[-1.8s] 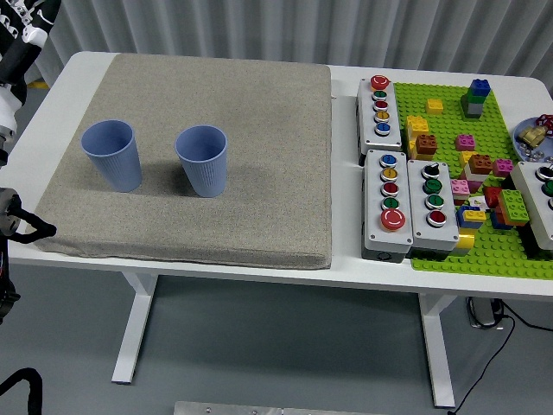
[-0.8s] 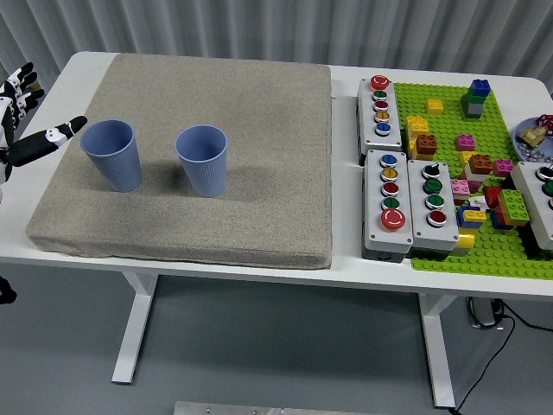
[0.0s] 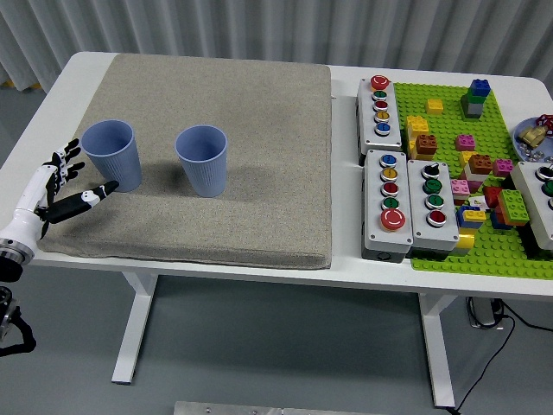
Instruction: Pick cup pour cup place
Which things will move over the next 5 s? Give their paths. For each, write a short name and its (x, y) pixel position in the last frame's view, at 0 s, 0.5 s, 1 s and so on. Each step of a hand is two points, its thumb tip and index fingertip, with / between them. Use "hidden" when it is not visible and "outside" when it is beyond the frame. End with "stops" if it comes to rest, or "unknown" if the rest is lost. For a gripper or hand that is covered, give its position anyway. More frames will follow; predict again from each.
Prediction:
white and black robot hand: (116, 183)/(77, 141) (123, 177)/(84, 138) (122, 167)/(85, 131) (127, 169)/(89, 134) (132, 169)/(92, 136) (134, 163)/(94, 134) (132, 161)/(94, 135) (136, 166)/(100, 140) (138, 167)/(105, 144) (140, 165)/(107, 144) (138, 162)/(106, 144)

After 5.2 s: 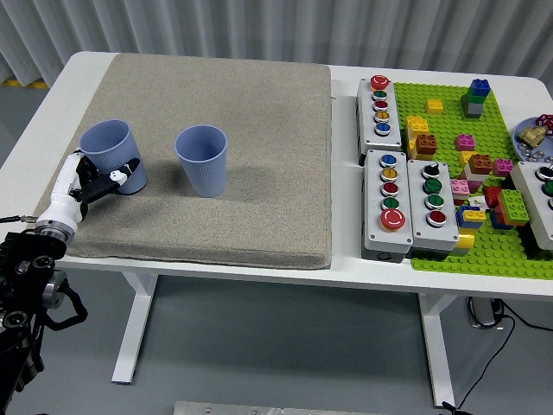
blue ribbed cup: (113, 156) (111, 153) (108, 148) (107, 134) (122, 122) (141, 119) (154, 118) (160, 111) (164, 116) (169, 116) (164, 116)
white and black robot hand: (137, 161)/(105, 144) (135, 156)/(101, 139) (134, 153)/(98, 134) (135, 142)/(97, 118) (152, 138)/(117, 104) (163, 144)/(138, 90) (168, 147)/(157, 86) (171, 140)/(167, 79) (171, 144)/(175, 85) (175, 144)/(181, 84) (169, 142)/(175, 86)

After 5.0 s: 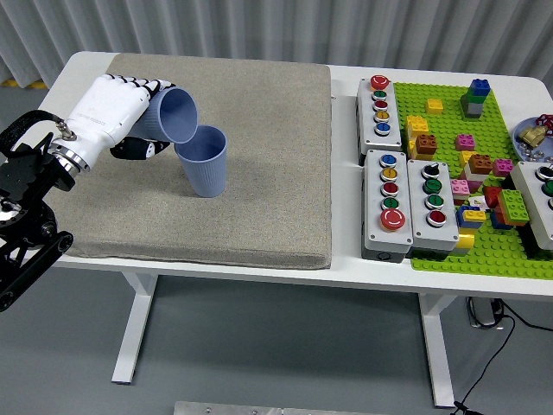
blue ribbed cup: (164, 116) (164, 117) (166, 114) (168, 119) (171, 121) (171, 119) (170, 112) stops
white and black robot hand: (169, 142)/(175, 86) (168, 142)/(175, 86) (169, 140)/(176, 85) (170, 143)/(179, 89) (172, 145)/(182, 91) (172, 144)/(183, 89) (171, 137)/(183, 82) (170, 132)/(183, 76) (170, 130)/(184, 75) (170, 133)/(184, 78) (169, 134)/(182, 79)

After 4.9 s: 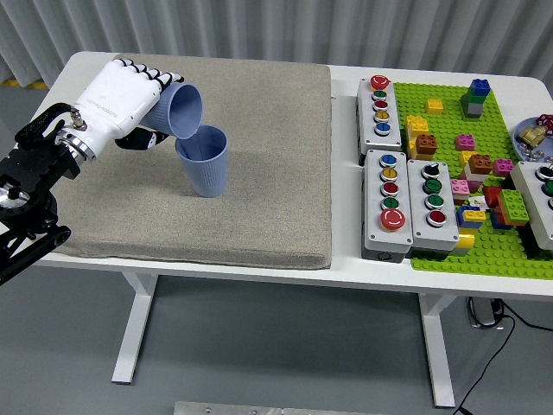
blue ribbed cup: (169, 109) (169, 107) (169, 105) (170, 104) (171, 104) (169, 103) (150, 87) (129, 94) (130, 118) (130, 137) (128, 149)
white and black robot hand: (169, 134)/(182, 80) (168, 132)/(181, 77) (169, 130)/(182, 74) (169, 129)/(182, 74) (170, 129)/(183, 73) (170, 129)/(181, 71) (164, 116)/(150, 58) (155, 112)/(125, 73) (158, 130)/(128, 99) (157, 146)/(129, 120) (154, 158)/(126, 132)

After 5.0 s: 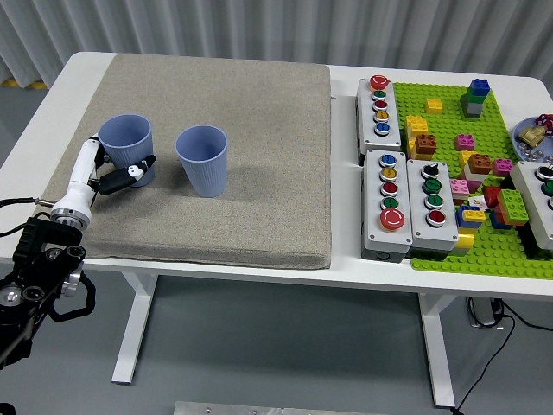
white and black robot hand: (154, 158)/(126, 132) (157, 160)/(130, 134) (156, 151)/(124, 117) (157, 147)/(123, 107) (145, 116)/(108, 71) (117, 51)/(70, 6) (110, 26)/(59, 0) outside outside outside outside

